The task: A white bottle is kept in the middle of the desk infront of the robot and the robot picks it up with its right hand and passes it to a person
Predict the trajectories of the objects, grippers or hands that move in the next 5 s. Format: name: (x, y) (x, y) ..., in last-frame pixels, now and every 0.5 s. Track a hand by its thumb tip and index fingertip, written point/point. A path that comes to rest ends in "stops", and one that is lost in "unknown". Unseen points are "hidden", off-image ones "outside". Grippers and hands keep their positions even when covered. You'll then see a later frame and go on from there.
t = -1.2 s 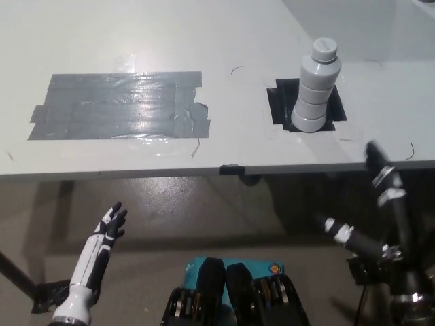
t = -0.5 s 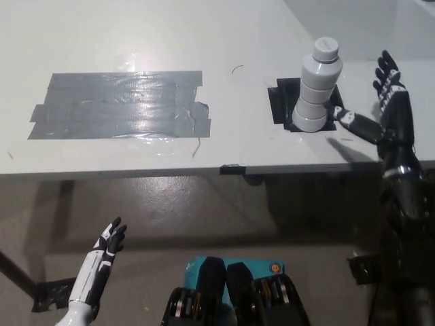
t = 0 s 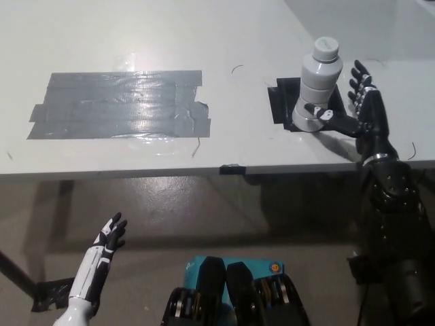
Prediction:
white bottle: (316, 87) (316, 87) (317, 85) (317, 79) (310, 57) (264, 39) (249, 67) (244, 72) (242, 62) (234, 46) (225, 29)
left robot hand: (119, 228)/(120, 213) (120, 226)/(120, 209) (122, 226)/(123, 207) (125, 221)/(124, 203) (126, 221)/(125, 204) (128, 218)/(126, 201) (130, 220)/(127, 199) (131, 220)/(128, 197) (130, 218)/(128, 197) (132, 219)/(129, 197) (134, 219)/(129, 197)
right robot hand: (305, 106)/(356, 60) (293, 111)/(341, 73) (291, 109)/(334, 79) (300, 96)/(334, 69) (292, 71)/(327, 38) (247, 57)/(280, 23) (237, 83)/(265, 53) (233, 86)/(260, 59) (230, 77)/(257, 49) (221, 75)/(250, 37) (212, 70)/(248, 20)

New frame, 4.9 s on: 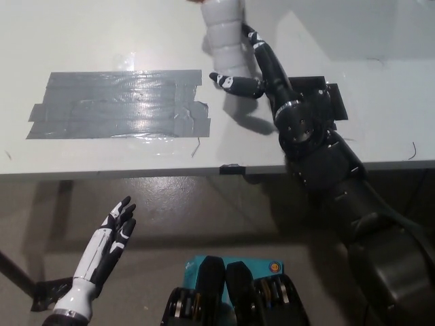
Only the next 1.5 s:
left robot hand: (134, 219)/(129, 197) (135, 219)/(130, 196) (132, 219)/(130, 197) (131, 208)/(130, 191)
right robot hand: (210, 75)/(243, 25) (222, 50)/(271, 0) (265, 117)/(318, 53) (291, 203)/(338, 129)

